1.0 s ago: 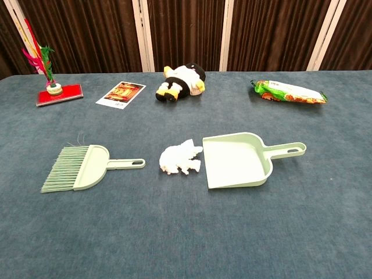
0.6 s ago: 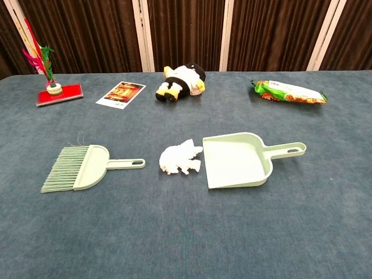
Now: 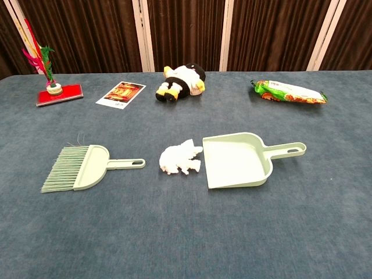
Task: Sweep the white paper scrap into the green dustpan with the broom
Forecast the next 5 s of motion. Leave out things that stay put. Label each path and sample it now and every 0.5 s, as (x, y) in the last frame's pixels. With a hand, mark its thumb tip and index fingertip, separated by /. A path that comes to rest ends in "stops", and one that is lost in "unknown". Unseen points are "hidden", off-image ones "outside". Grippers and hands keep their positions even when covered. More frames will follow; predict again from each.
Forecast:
green hand broom: (85, 168) (85, 168) (85, 168) (85, 168) (85, 168) (85, 168) (85, 168) (85, 168) (85, 168) (85, 169) (105, 155)
green dustpan: (241, 159) (241, 159) (241, 159) (241, 159) (242, 159) (244, 158) (246, 159) (249, 159) (250, 160) stops
left robot hand: outside outside outside outside outside outside (85, 144)/(91, 126) (109, 157)/(114, 140) (117, 169)/(121, 154) (121, 172)/(123, 160) (137, 145)/(137, 134)
right robot hand: outside outside (331, 154)/(317, 126) (307, 157)/(299, 138) (297, 156)/(293, 143) (299, 153)/(295, 141) (302, 152)/(298, 139) (305, 150)/(301, 137) (307, 152)/(303, 139) stops

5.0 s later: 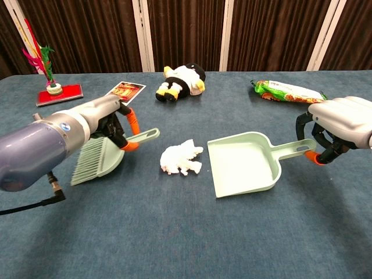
green hand broom: (105, 155) (141, 149) (179, 144) (234, 118) (244, 87) (202, 57) (144, 62) (81, 91) (98, 134) (103, 143) (103, 143)
green dustpan: (249, 163) (239, 155) (247, 147) (250, 149) (255, 151) (256, 159) (256, 164) stops
white paper scrap: (180, 158) (180, 158) (182, 159) (237, 151) (252, 151) (254, 158) (256, 162) stops
left robot hand: (137, 145)/(137, 134) (171, 138)/(169, 126) (208, 128)/(205, 116) (258, 98)/(253, 86) (265, 63)/(259, 50) (218, 33)/(212, 19) (156, 38)/(152, 22) (90, 72)/(92, 57) (83, 121)/(100, 74) (45, 125)/(69, 58) outside
right robot hand: (306, 153)/(301, 141) (296, 144)/(291, 131) (302, 137)/(298, 124) (306, 135)/(302, 123) (311, 139)/(306, 126) (314, 147)/(308, 134) (323, 151)/(299, 111) (334, 145)/(309, 103) (341, 138)/(315, 97) (366, 131)/(344, 87) outside

